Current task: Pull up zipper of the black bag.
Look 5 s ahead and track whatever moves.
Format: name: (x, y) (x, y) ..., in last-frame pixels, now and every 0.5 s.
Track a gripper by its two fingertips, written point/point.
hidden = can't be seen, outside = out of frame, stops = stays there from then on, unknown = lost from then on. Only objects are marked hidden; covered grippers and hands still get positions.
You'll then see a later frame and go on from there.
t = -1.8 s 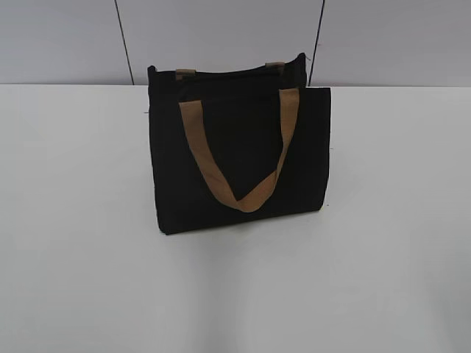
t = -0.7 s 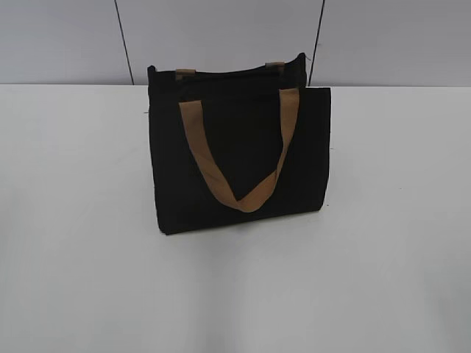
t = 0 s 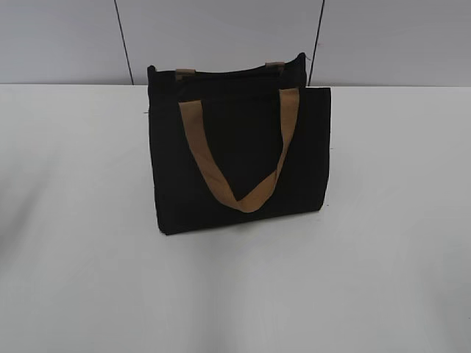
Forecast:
robot's left gripper: outside (49, 121)/(77, 122) (128, 143)/(147, 152) (155, 156)/(169, 167) (167, 159)/(179, 169) (164, 151)/(165, 151) (133, 88)/(133, 88) (116, 47)/(117, 47) (114, 38)/(115, 38) (129, 44)/(130, 44) (129, 43)/(129, 43)
robot's right gripper: outside outside outside outside outside outside outside outside (466, 168)/outside (239, 111)/(266, 78) (151, 126)/(177, 101)

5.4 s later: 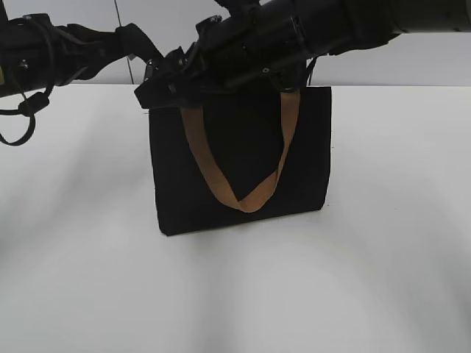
black tote bag with brown handles: (238, 147) (238, 146) (238, 143) (238, 145) (238, 147) (237, 147) (231, 149) (222, 150) (216, 150) stops
robot's left gripper: (129, 42)/(129, 42) (130, 38)/(130, 38) (130, 35)/(131, 35) (131, 36)/(131, 36) (118, 75)/(119, 75) (119, 83)/(119, 83) (113, 88)/(114, 88) (93, 100)/(93, 100) (85, 102)/(85, 102) (88, 98)/(88, 99) (97, 101)/(131, 97)
robot's right gripper: (137, 101)/(159, 87) (134, 107)/(157, 98) (135, 87)/(160, 83) (151, 78)/(155, 78) (155, 77)/(156, 77) (167, 80)/(167, 80) (161, 75)/(161, 75) (160, 72)/(160, 72) (224, 66)/(224, 66) (281, 60)/(281, 60) (276, 63)/(302, 62)

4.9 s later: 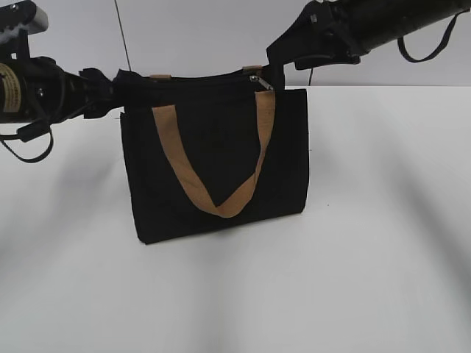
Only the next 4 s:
robot's left gripper: (98, 100)/(128, 97) (62, 117)/(104, 114) (22, 127)/(69, 122) outside outside stops
robot's right gripper: (267, 61)/(289, 63) (315, 77)/(343, 68) (355, 92)/(386, 79) (450, 181)/outside outside stops

